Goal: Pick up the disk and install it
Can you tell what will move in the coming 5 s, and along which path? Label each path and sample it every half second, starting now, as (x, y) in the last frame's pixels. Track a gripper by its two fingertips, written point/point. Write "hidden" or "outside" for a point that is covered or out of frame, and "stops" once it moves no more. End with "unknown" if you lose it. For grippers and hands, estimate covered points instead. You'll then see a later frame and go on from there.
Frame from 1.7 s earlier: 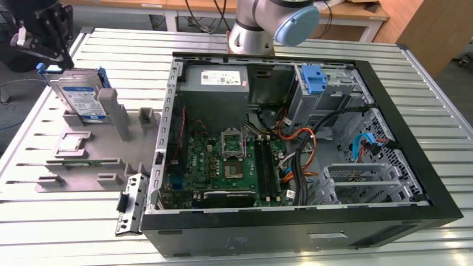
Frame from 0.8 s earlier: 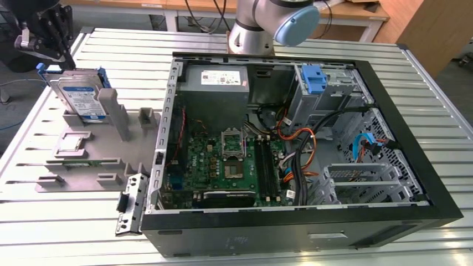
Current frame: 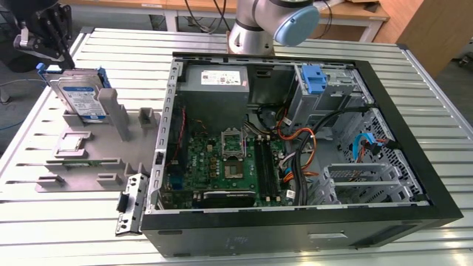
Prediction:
gripper: (68, 77)/(68, 77) (68, 77)/(68, 77) (69, 78)/(69, 78) (69, 78)/(69, 78) (70, 77)/(69, 79) (72, 74)/(66, 83) (73, 70)/(64, 85) (75, 70)/(64, 87) (76, 72)/(67, 89) (77, 73)/(67, 91) (77, 75)/(67, 93)

